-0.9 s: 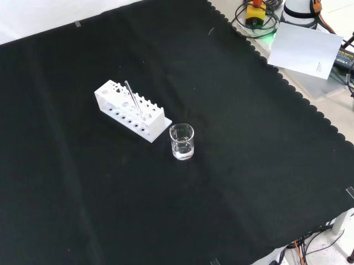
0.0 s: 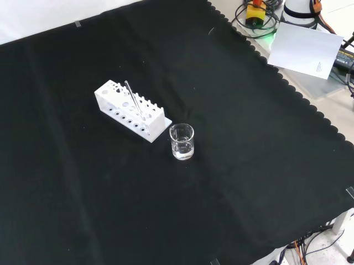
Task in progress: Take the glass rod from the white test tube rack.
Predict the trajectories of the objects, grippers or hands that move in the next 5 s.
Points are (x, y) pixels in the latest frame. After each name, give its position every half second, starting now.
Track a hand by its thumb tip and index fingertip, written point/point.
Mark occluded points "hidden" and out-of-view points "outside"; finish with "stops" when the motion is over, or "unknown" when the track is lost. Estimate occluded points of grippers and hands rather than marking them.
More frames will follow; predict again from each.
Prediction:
white five-fingered robot hand: outside outside outside outside (192, 13)/(150, 8) (181, 28)/(142, 26) (165, 40)/(127, 43) (153, 51)/(117, 56) (143, 60)/(110, 67) (137, 66)/(107, 74) (134, 74)/(105, 82)

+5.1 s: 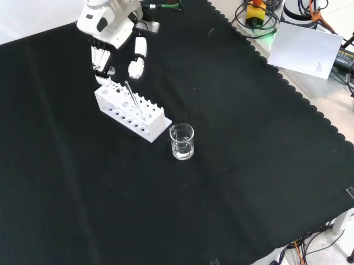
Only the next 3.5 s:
clear glass rod: (138, 108) (138, 108) (138, 108) (138, 108) (136, 107) (133, 103) (132, 98) (134, 93)
white five-fingered robot hand: (134, 76)/(106, 83) (133, 81)/(107, 89) (136, 88)/(112, 96) (135, 89)/(119, 95) (133, 88)/(123, 92) (131, 85)/(125, 89) (132, 77)/(125, 83) (135, 70)/(128, 76)

